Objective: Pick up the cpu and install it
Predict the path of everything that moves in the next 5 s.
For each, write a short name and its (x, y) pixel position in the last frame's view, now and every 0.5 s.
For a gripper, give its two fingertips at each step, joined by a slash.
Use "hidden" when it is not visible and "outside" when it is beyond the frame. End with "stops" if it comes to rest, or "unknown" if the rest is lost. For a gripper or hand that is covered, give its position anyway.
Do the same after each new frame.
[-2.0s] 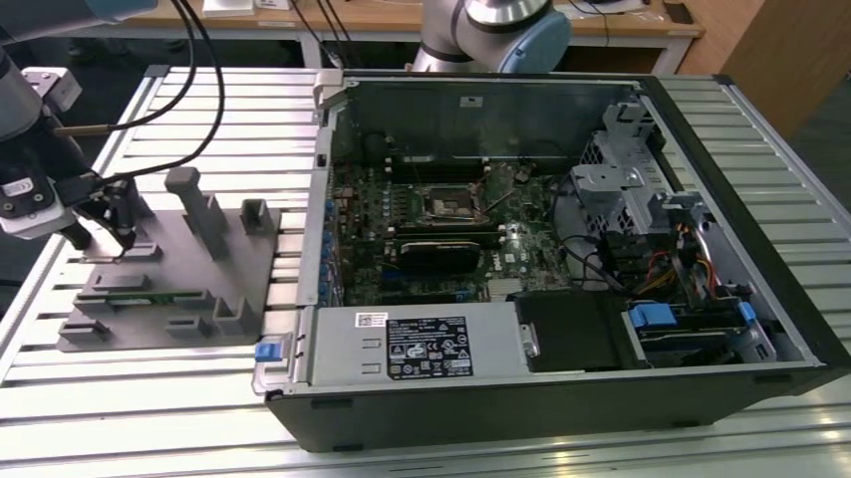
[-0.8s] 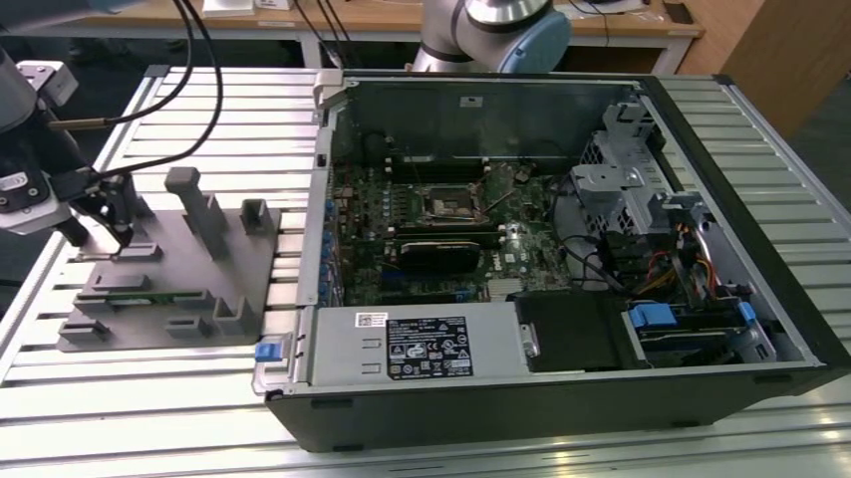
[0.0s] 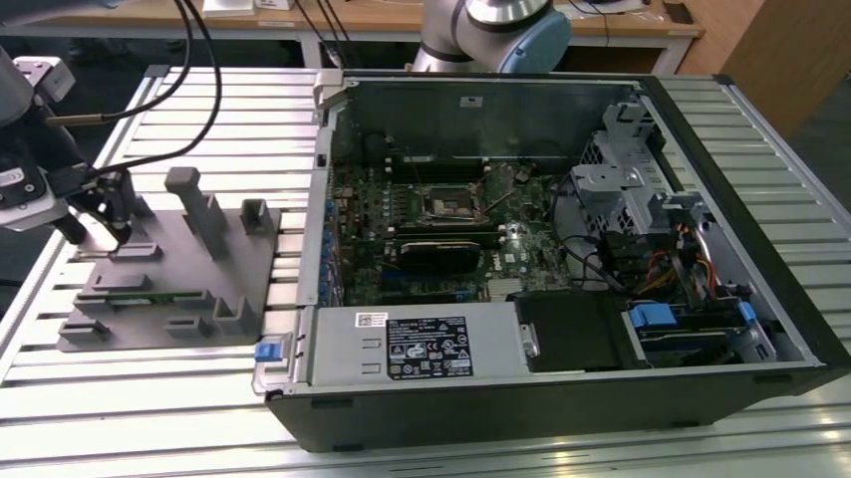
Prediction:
square silver CPU: (97, 238) (95, 235) (93, 233) (92, 230) (90, 228) (88, 226) (86, 224) (84, 221) (82, 219) stops
gripper: (133, 246)/(95, 246) (132, 244)/(93, 244) (129, 241)/(90, 241) (127, 238)/(88, 239) (126, 237)/(86, 237) (124, 235)/(85, 235) (123, 233)/(83, 233) (121, 231)/(81, 231) (120, 229)/(79, 229) stops

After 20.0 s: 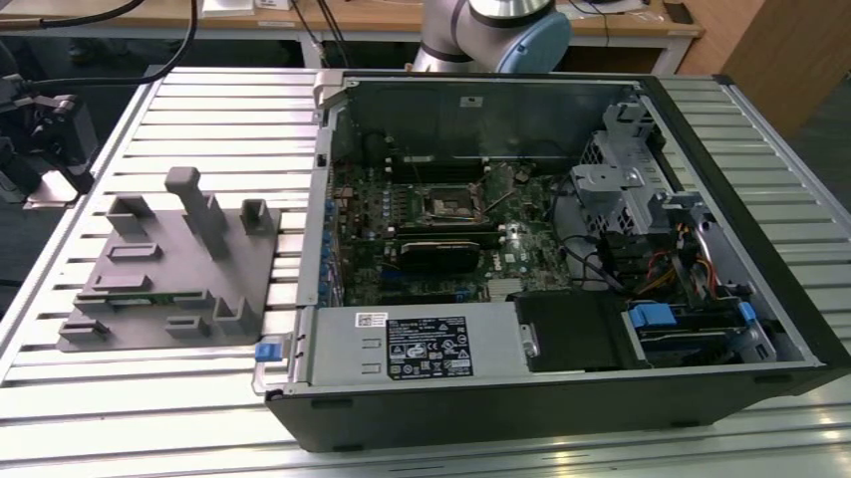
square silver CPU: (53, 190) (52, 189) (51, 188) (51, 187) (50, 186) (49, 186) (48, 185) (48, 184) (47, 183) (43, 179) (38, 174)

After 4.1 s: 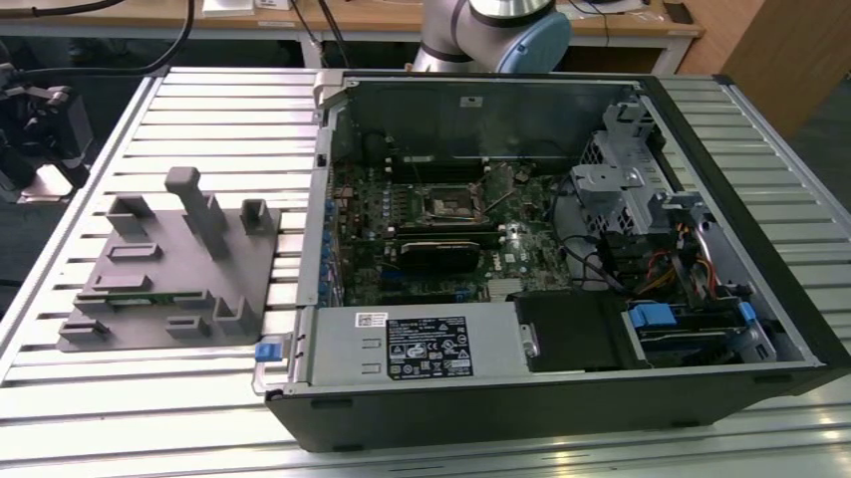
square silver CPU: (47, 183) (42, 178) (37, 173) (33, 168) (28, 163) (19, 152) (10, 140) (0, 125) (8, 121) (19, 118) (35, 118)
gripper: (91, 194)/(46, 195) (90, 194)/(46, 194) (88, 191)/(43, 192) (83, 185)/(37, 185) (75, 176)/(29, 176) (66, 165)/(19, 165) (57, 153)/(7, 153) (46, 139)/outside (52, 134)/(0, 135) (71, 134)/(19, 134) (86, 134)/(35, 134)

